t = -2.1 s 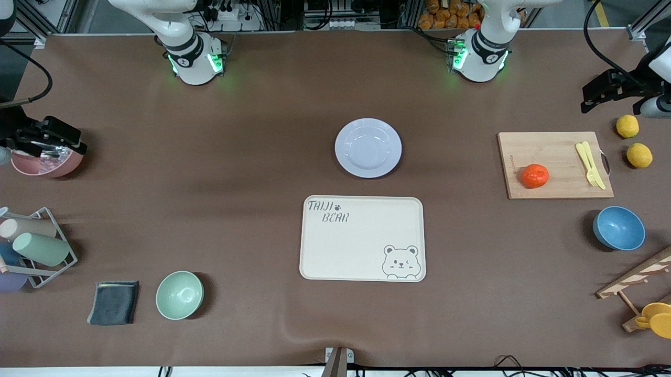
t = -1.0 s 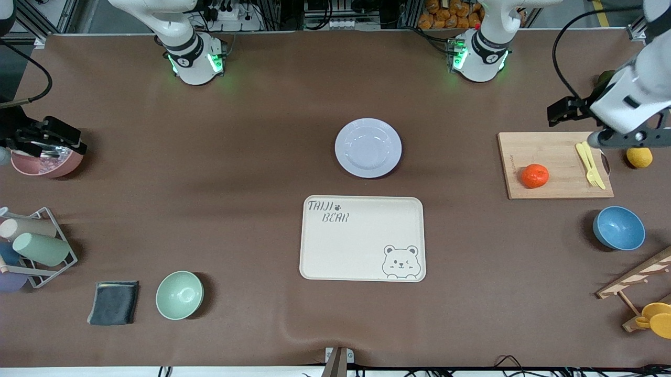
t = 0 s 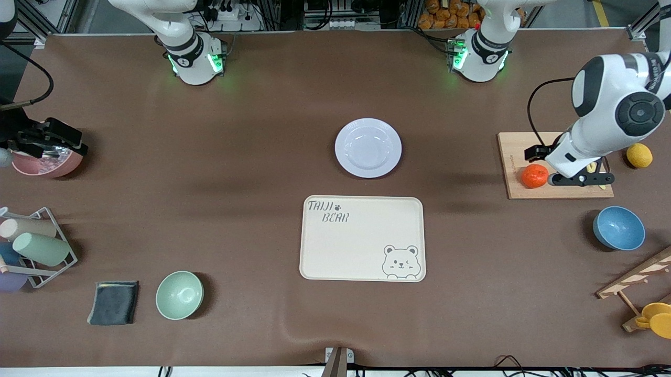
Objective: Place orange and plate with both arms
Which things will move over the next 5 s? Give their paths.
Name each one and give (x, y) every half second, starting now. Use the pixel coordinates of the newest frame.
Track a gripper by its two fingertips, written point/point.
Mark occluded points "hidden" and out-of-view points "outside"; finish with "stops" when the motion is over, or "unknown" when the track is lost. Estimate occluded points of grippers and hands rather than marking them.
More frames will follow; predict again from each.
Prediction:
orange: (535, 176) (535, 176) (535, 176) (535, 177) (539, 180) (544, 183) (545, 186) (534, 190) hidden hidden hidden
robot's left gripper: (532, 159)/(567, 158) (532, 163)/(564, 164) (529, 171)/(558, 170) (521, 175)/(549, 172) (517, 177)/(543, 174) (527, 182)/(549, 179) (534, 184)/(558, 182) (518, 190)/(543, 187) (491, 192)/(517, 188) (434, 196)/(459, 190) (380, 191)/(402, 183)
robot's right gripper: (43, 154)/(85, 151) (48, 156)/(88, 154) (58, 162)/(96, 160) (65, 165)/(102, 162) (90, 173)/(121, 170) (106, 177)/(134, 174) (126, 182)/(150, 180) (150, 182)/(169, 182) (174, 179)/(188, 182) (190, 177)/(200, 181) (210, 181)/(219, 182)

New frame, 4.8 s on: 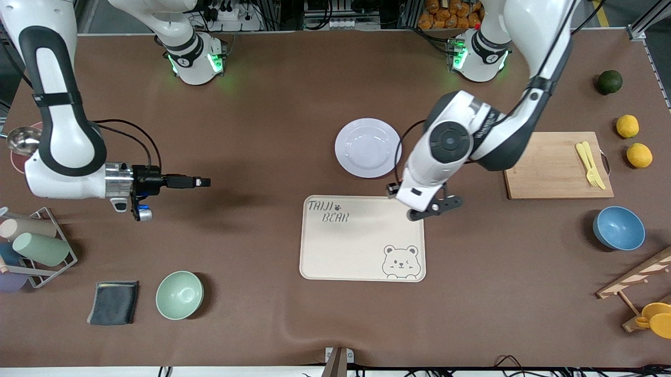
robot's left gripper: (395, 194)/(418, 187) (362, 176)/(383, 168) (358, 157)/(377, 149) (355, 150)/(377, 140) (354, 159)/(379, 147) (396, 174)/(427, 162) (456, 168)/(494, 162) (551, 144)/(596, 144) (571, 123)/(618, 123) stops
robot's right gripper: (202, 180)/(211, 182) (225, 180)/(234, 180) (245, 178)/(254, 175) (267, 174)/(277, 170) (275, 173)/(286, 169) (289, 170)/(298, 164) (310, 165)/(319, 159) (325, 158)/(332, 154) (333, 157)/(339, 153) (343, 151)/(347, 148) (347, 151)/(347, 151)

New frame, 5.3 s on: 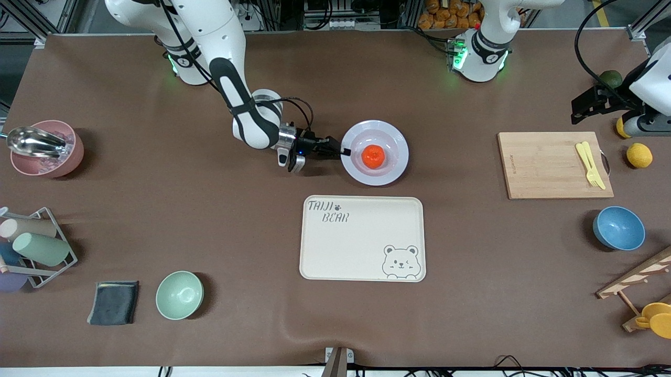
orange: (373, 156) (370, 181) (366, 206) (359, 233) (356, 240) (359, 236) stops
white plate: (374, 153) (372, 177) (369, 201) (363, 229) (359, 237) (362, 234) stops
robot's right gripper: (350, 153)/(351, 153) (354, 160)/(354, 160) (343, 195)/(343, 195) (338, 223)/(338, 223) (334, 229)/(334, 229) (339, 224)/(339, 224) (339, 223)/(341, 223) (333, 226)/(337, 225) (325, 229)/(330, 228) (308, 237)/(314, 238) (285, 242)/(295, 245)

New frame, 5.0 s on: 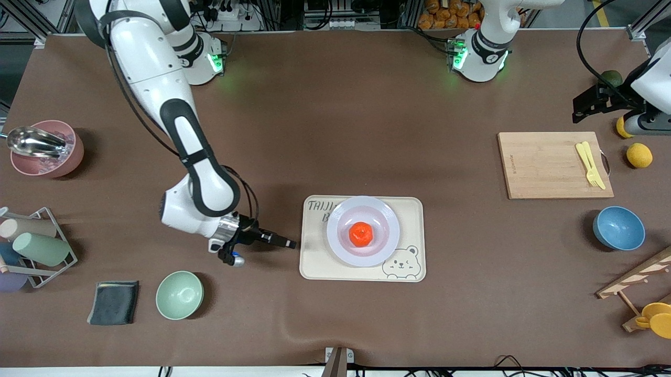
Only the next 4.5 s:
robot's left gripper: (576, 119)/(623, 120) (578, 119)/(625, 120) (580, 117)/(627, 118) (580, 117)/(628, 118) (581, 117)/(628, 118) (581, 117)/(628, 118) (582, 116)/(629, 117) (589, 103)/(638, 103) stops
robot's right gripper: (285, 242)/(295, 245) (236, 245)/(249, 249) (185, 243)/(205, 244) (131, 238)/(156, 238) (60, 215)/(90, 214) (8, 198)/(44, 191) (9, 184)/(50, 178) (21, 162)/(60, 158) (13, 164)/(56, 160) (12, 165)/(56, 161)

